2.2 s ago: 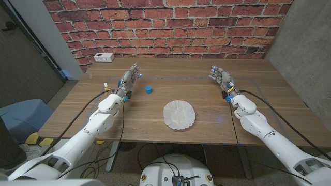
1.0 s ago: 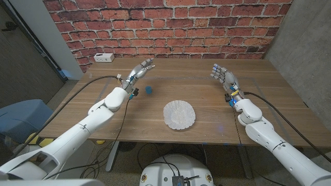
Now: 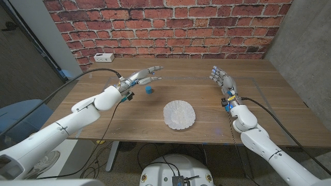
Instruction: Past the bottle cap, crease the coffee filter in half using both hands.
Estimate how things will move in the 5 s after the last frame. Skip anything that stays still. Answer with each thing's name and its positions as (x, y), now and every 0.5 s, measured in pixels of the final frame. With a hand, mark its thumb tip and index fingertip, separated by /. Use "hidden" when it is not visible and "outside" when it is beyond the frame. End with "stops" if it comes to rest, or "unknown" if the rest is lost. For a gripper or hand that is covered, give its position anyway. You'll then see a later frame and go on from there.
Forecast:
white paper coffee filter: (179, 115) (179, 115) (179, 115) (179, 115) (179, 115) (181, 115) (180, 114) (179, 109) (181, 104) (182, 101) (184, 101)
left robot hand: (161, 78)/(162, 68) (164, 87)/(168, 77) (167, 96)/(172, 87) (169, 104)/(176, 98) (170, 110)/(176, 107) (169, 114)/(173, 112) (169, 117)/(171, 114) (169, 115)/(171, 113) (170, 111)/(172, 109) (171, 109)/(173, 107) (173, 109)/(175, 107)
right robot hand: (209, 77)/(213, 71) (210, 78)/(212, 71) (211, 80)/(214, 74) (212, 82)/(215, 76) (214, 84)/(217, 78) (216, 85)/(219, 79) (216, 85)/(219, 79) (215, 88)/(218, 82) (211, 93)/(211, 88) (206, 96)/(204, 90) (200, 97)/(199, 89)

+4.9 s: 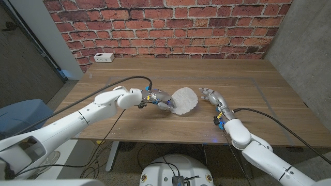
white paper coffee filter: (184, 101) (185, 101) (181, 102) (179, 103) stops
left robot hand: (172, 109)/(175, 107) (174, 108)/(176, 107) (173, 108)/(176, 107) (174, 108)/(177, 107) (173, 108)/(176, 107) (172, 108)/(174, 107) (170, 107)/(173, 105) (169, 104)/(172, 102) (170, 98)/(173, 95) (172, 85)/(176, 81) (172, 69)/(175, 64)
right robot hand: (201, 97)/(200, 90) (196, 95)/(194, 88) (188, 93)/(186, 86) (182, 90)/(185, 84) (180, 90)/(184, 83) (178, 93)/(179, 85) (175, 94)/(175, 87) (175, 95)/(175, 89) (174, 95)/(174, 91) (173, 96)/(172, 93) (172, 99)/(171, 96)

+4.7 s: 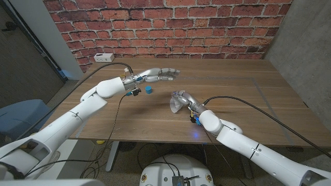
left robot hand: (173, 79)/(178, 74) (171, 63)/(173, 58) (168, 56)/(172, 50) (168, 55)/(171, 49) (168, 55)/(171, 49) (168, 55)/(171, 49) (168, 55)/(171, 49) (169, 56)/(171, 49) (168, 56)/(170, 50) (164, 58)/(164, 52) (161, 58)/(161, 53)
right robot hand: (173, 97)/(172, 94) (171, 101)/(171, 97) (168, 105)/(170, 99) (167, 105)/(171, 99) (167, 104)/(171, 98) (167, 105)/(172, 98) (168, 102)/(171, 95) (168, 95)/(170, 89) (170, 90)/(170, 83) (176, 85)/(175, 77) (180, 83)/(178, 73)

